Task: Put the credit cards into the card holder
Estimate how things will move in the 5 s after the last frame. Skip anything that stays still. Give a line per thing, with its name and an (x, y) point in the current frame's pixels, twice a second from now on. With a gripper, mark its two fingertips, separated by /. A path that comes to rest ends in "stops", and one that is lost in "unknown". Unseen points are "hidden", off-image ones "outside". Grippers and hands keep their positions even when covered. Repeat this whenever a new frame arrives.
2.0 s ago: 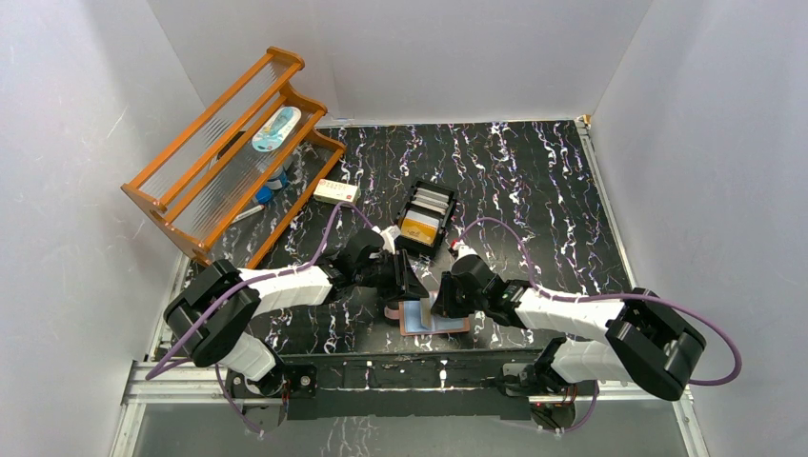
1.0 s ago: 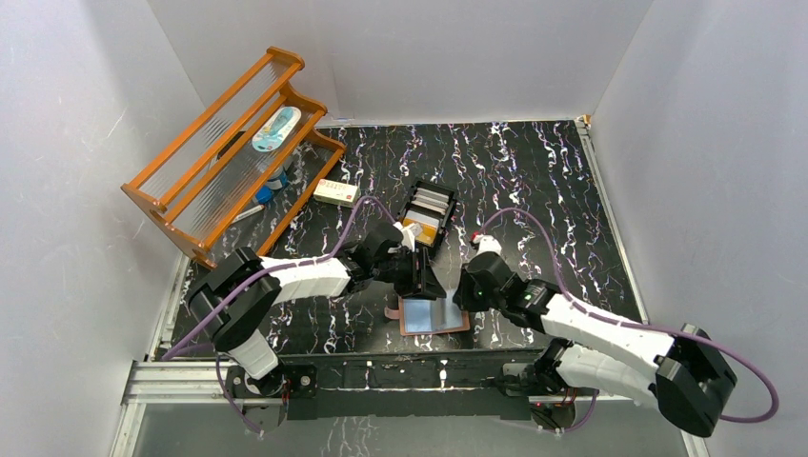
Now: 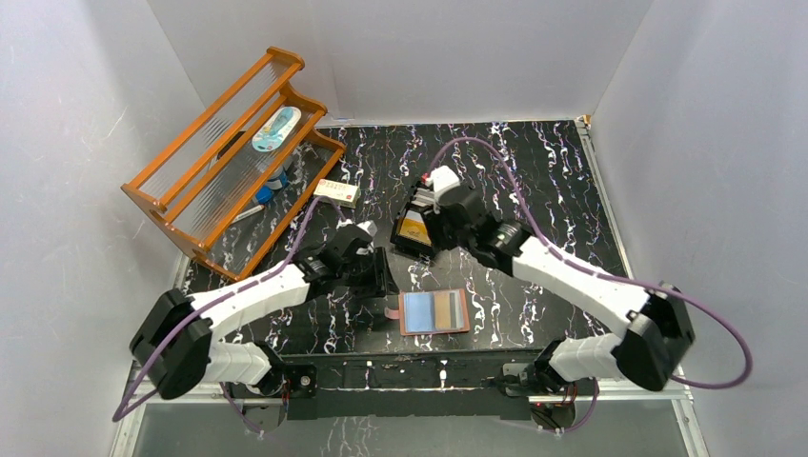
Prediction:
orange credit card: (415, 231) (418, 232) (418, 231) (419, 226) (420, 222) (420, 220) (420, 217) (422, 208) (419, 228) (417, 244) (418, 251)
orange credit card: hidden hidden hidden hidden hidden hidden hidden (419, 219) (429, 252) (436, 276) (436, 276)
robot's left gripper: (385, 294)/(398, 291) (369, 303)/(382, 300) (369, 302)/(382, 299) (370, 302)/(383, 300) (370, 303)/(383, 300) (371, 304)/(384, 300) (377, 292)/(391, 286) (381, 284)/(395, 278) (386, 272)/(401, 266) (407, 254)/(419, 249) (412, 252)/(417, 249)
robot's right gripper: (430, 233)/(445, 225) (420, 219)/(435, 203) (418, 234)/(431, 216) (423, 228)/(431, 218) (426, 219)/(427, 217) (421, 218)/(421, 218) (430, 220)/(430, 220) (428, 204)/(428, 204) (427, 223)/(427, 223) (428, 251)/(428, 251) (428, 256)/(428, 256)

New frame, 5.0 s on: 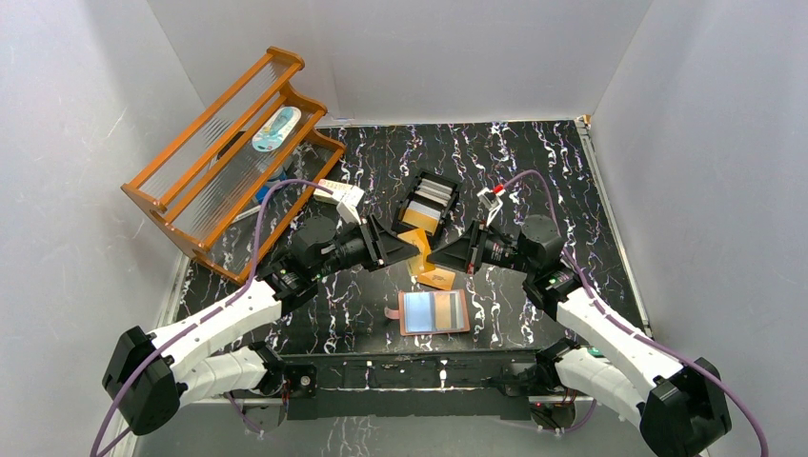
orange credit card: (418, 251) (416, 255) (404, 274) (390, 278) (395, 284) (417, 296) (424, 302) (428, 306) stops
robot's left gripper: (413, 250)/(419, 248) (412, 251)/(412, 250) (401, 270)/(402, 270) (376, 277)/(377, 276) (392, 286)/(393, 285) (415, 295)/(416, 295) (420, 301)/(421, 300) stops
robot's right gripper: (427, 255)/(427, 255) (429, 255)/(429, 255) (444, 257)/(460, 253) (439, 271)/(460, 259) (441, 263)/(462, 258) (456, 288)/(467, 287) (458, 301)/(468, 301) stops

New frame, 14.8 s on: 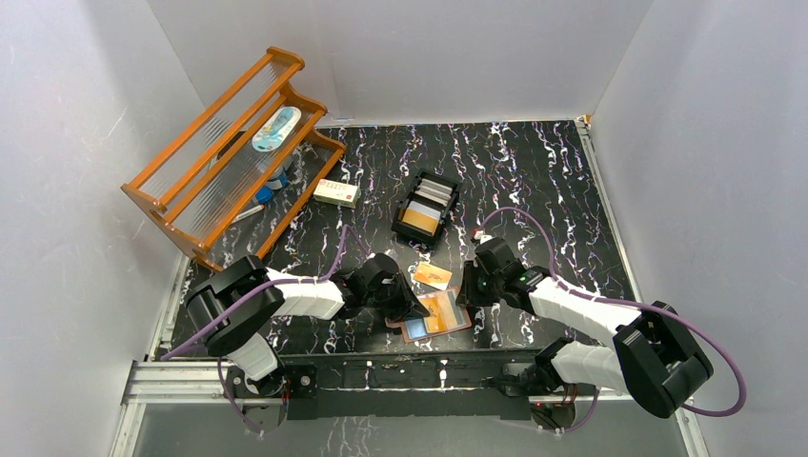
pink card holder with clear sleeves: (436, 314) (437, 314) (436, 314) (436, 314) (429, 314) (422, 313) (418, 311) stops
orange credit card: (434, 314) (435, 312) (436, 312) (436, 312) (430, 311) (425, 309) stops
robot's left gripper: (427, 314)/(428, 313) (428, 311)/(434, 308) (426, 309)/(428, 308) (428, 308)/(429, 307) (421, 308)/(431, 302) (409, 305)/(426, 298) (405, 303)/(427, 297) (399, 298)/(424, 294) (401, 304)/(427, 300) (400, 307)/(426, 302) (408, 308)/(433, 303)

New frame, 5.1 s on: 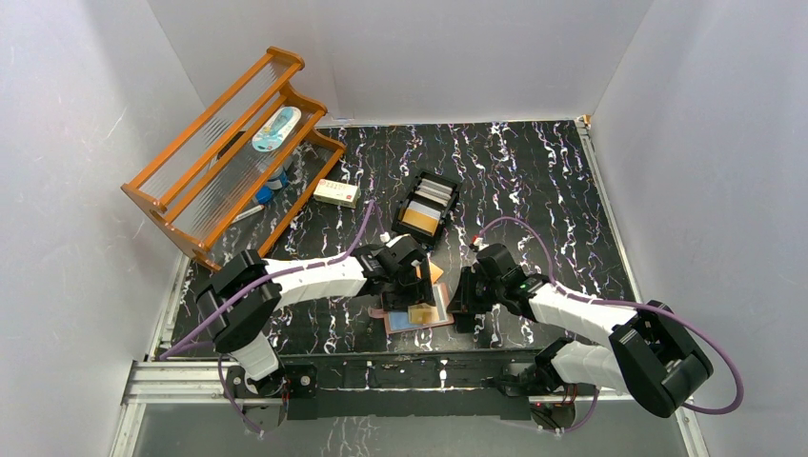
robot's left gripper: (408, 308)/(434, 303) (415, 307)/(439, 301) (418, 306)/(443, 301) (411, 299)/(437, 292) (383, 264)/(405, 254) (386, 259)/(407, 249) (394, 264)/(413, 253) (403, 266)/(422, 255) (409, 266)/(427, 255) (401, 275)/(419, 258) (401, 269)/(416, 252)
robot's right gripper: (448, 308)/(450, 309) (446, 309)/(448, 309) (445, 309)/(447, 309) (446, 309)/(450, 310) (448, 291)/(460, 292) (441, 266)/(449, 266) (438, 268)/(446, 269) stops

